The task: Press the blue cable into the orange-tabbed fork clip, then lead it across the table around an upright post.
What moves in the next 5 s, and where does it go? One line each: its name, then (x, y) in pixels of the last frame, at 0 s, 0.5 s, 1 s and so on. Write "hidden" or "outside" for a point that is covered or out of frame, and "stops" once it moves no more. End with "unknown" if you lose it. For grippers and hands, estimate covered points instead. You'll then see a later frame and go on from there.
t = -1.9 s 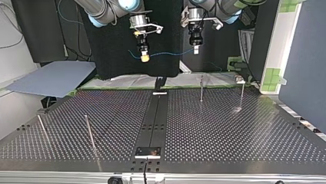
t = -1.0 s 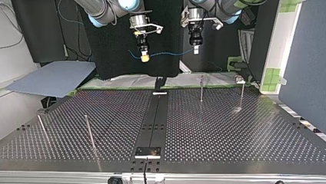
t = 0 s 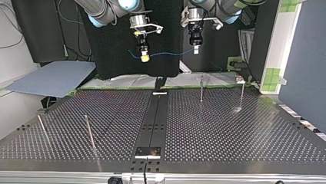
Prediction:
blue cable: (161, 53) (161, 53) (161, 53) (161, 53) (161, 53) (161, 53) (162, 51) (162, 49) (162, 48) (162, 53) (163, 60)
robot's left gripper: (196, 53) (196, 53) (196, 53) (196, 53) (196, 53) (196, 53) (196, 51) (196, 51) (196, 51) (197, 51) (201, 60)
robot's right gripper: (146, 59) (146, 59) (146, 59) (146, 59) (146, 59) (146, 59) (145, 56) (146, 52) (146, 52) (143, 54) (144, 65)

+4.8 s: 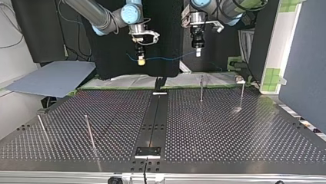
blue cable: (161, 58) (166, 62) (170, 67) (171, 70) (171, 72) (172, 74) stops
robot's left gripper: (199, 56) (204, 62) (209, 63) (209, 64) (207, 68) (208, 75) (213, 78) stops
robot's right gripper: (142, 62) (147, 67) (148, 72) (148, 75) (149, 75) (147, 78) (147, 79) (146, 78) stops

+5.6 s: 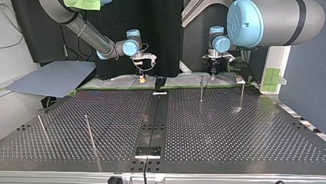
robot's left gripper: (213, 80) (215, 84) (218, 85) (218, 82) (216, 81) (214, 83) (212, 79) (211, 78) (210, 77) (209, 76) (212, 78)

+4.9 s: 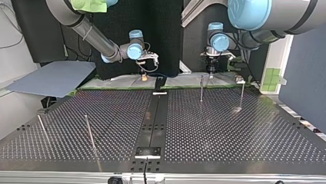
blue cable: (172, 76) (171, 77) (171, 77) (171, 78) (170, 79) (169, 82) (169, 85) stops
robot's left gripper: (211, 78) (213, 78) (214, 80) (214, 85) (213, 84) (214, 87) (216, 87) (214, 89) (216, 83) (212, 71) (208, 72)
robot's right gripper: (145, 77) (144, 77) (142, 78) (142, 79) (139, 81) (138, 85) (133, 90) stops

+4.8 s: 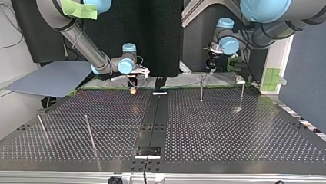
robot's left gripper: (210, 71) (206, 74) (206, 73) (206, 73) (198, 73) (191, 71) (190, 78) (191, 83) (190, 90) stops

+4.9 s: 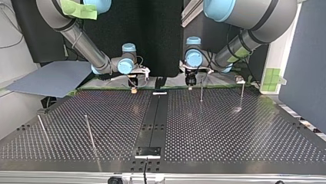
blue cable: (169, 87) (162, 90) (155, 96) (148, 101) (145, 109) (131, 119) (118, 129) (104, 132) (90, 133) (76, 134) (67, 131)
robot's left gripper: (191, 89) (185, 89) (178, 91) (174, 97) (175, 107) (172, 114) (165, 124) (154, 132) (136, 130) (120, 131) (109, 133)
robot's right gripper: (135, 89) (134, 91) (133, 98) (131, 106) (126, 114) (117, 125) (94, 136) (71, 139) (56, 141) (47, 138) (39, 133)

